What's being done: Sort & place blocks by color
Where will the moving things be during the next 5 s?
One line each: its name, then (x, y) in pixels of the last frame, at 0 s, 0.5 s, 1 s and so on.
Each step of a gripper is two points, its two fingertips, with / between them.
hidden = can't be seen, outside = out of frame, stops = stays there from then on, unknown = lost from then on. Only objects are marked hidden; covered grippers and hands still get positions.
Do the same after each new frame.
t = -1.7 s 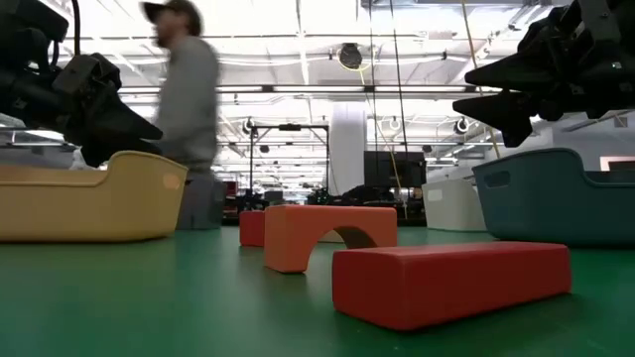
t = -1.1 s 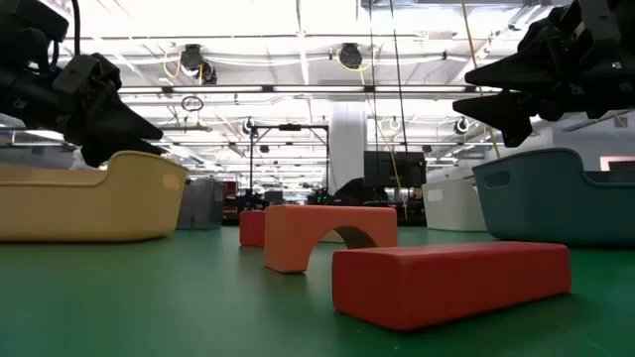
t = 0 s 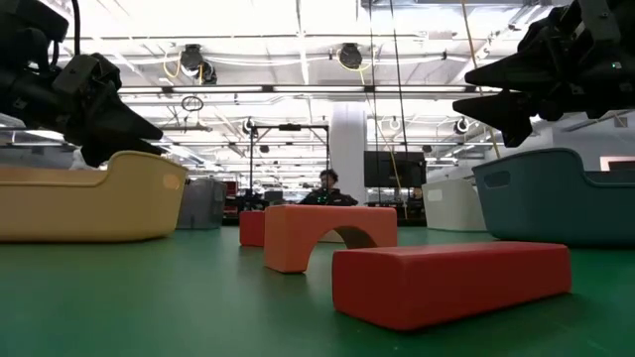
robot's left gripper: (162, 154)/(162, 138) (162, 154)/(162, 138) (162, 154)/(162, 138) (162, 155)/(163, 137) (169, 138)/(168, 119) (171, 114)/(168, 91) (175, 95)/(176, 63) (139, 66)/(145, 3) outside outside outside

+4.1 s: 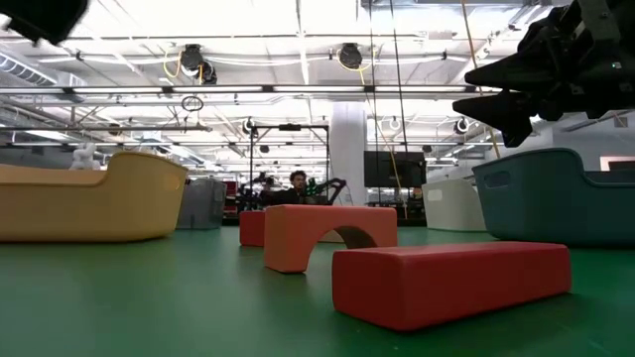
blue block: hidden hidden hidden hidden hidden (82, 71) (133, 86) (200, 105) hidden hidden hidden
robot's left gripper: outside outside outside outside outside outside (196, 71)/(207, 58) (189, 127)/(200, 127) (166, 184)/(175, 185) (166, 193)/(178, 193) (172, 192)/(185, 190)

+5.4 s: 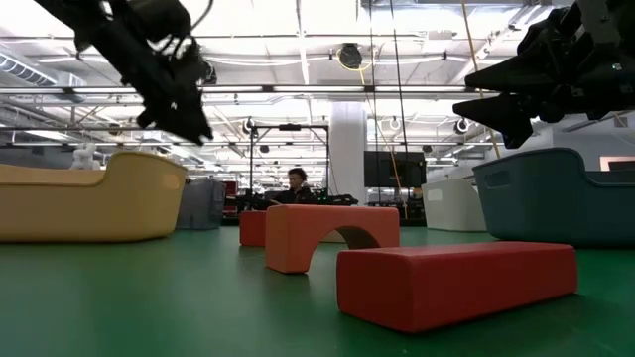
robot's left gripper: (206, 142)/(215, 136) (242, 68)/(244, 49) outside outside outside outside (249, 14)/outside (248, 16)/outside (248, 16)/outside (252, 27)/(257, 11) (252, 31)/(257, 15)
robot's right gripper: (468, 109)/(458, 130) (468, 109)/(458, 129) (468, 109)/(458, 129) (460, 58)/(452, 91) outside/(436, 28) (380, 33)/(391, 57) (344, 68)/(357, 91) (322, 117)/(338, 136) (310, 167)/(329, 180) (317, 203)/(338, 213) (311, 194)/(331, 205)

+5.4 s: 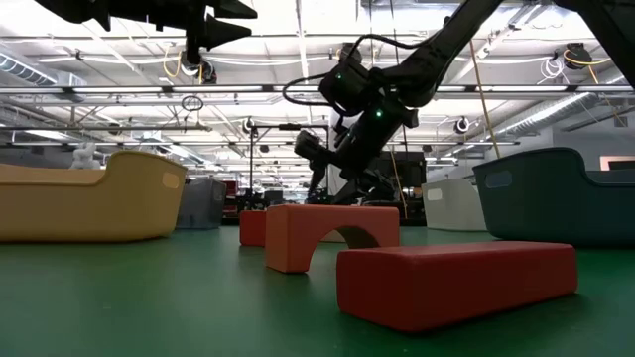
robot's left gripper: (252, 31)/(257, 15) (252, 36)/(257, 21) (252, 37)/(257, 22) (252, 43)/(257, 28) (252, 43)/(257, 28) (252, 45)/(257, 29) (252, 45)/(257, 30) (251, 46)/(257, 31) (249, 49)/(256, 35) (248, 56)/(255, 42) (247, 60)/(255, 46)
robot's right gripper: (311, 198)/(330, 207) (303, 201)/(328, 212) (302, 198)/(328, 208) (307, 205)/(334, 213) (305, 219)/(332, 225) (314, 227)/(330, 228) (303, 190)/(314, 193) (393, 143)/(402, 142) (469, 200)/(480, 200) (468, 214)/(486, 215) (458, 187)/(484, 192)

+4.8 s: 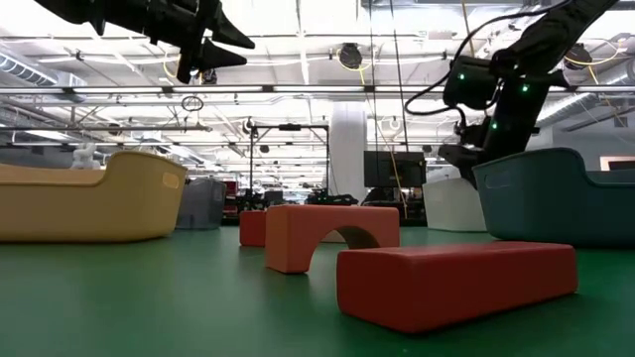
long flat wooden block: (341, 235) (341, 235) (341, 235) (341, 235) (341, 235) (341, 235) (341, 235) (341, 235) (341, 235) (340, 235) (350, 207)
robot's left gripper: (247, 60)/(255, 46) (246, 66)/(254, 54) (246, 68)/(253, 56) (247, 68)/(254, 56) (250, 64)/(256, 51) (253, 54)/(257, 35) (254, 33)/(256, 7) (251, 16)/outside stops
robot's right gripper: (462, 208)/(488, 210) (417, 118)/(435, 136) (376, 35)/(382, 64) (335, 27)/(346, 55) (308, 93)/(325, 110) (298, 158)/(312, 165) (306, 177)/(316, 175) (319, 203)/(333, 203) (315, 244)/(329, 236) (320, 256)/(327, 253) (315, 217)/(321, 217)

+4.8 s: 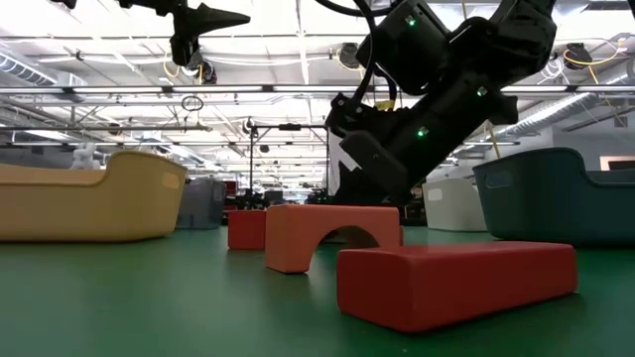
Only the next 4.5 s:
long flat wooden block: (337, 234) (368, 167) (423, 150) (466, 161) hidden hidden hidden hidden hidden hidden
robot's left gripper: (251, 18)/outside (251, 23)/outside (253, 36)/(257, 14) (252, 49)/(257, 32) (247, 64)/(254, 48) (255, 73)/(262, 57) (284, 92)/(291, 84) (285, 114)/(294, 110) (299, 156)/(314, 152) (306, 191)/(321, 193)
robot's right gripper: (319, 249)/(325, 248) (333, 153)/(340, 154) (436, 157)/(445, 156) (460, 171)/(471, 169) (473, 186)/(492, 181) (454, 141)/(474, 145) (419, 96)/(435, 108) (415, 90)/(431, 103) stops

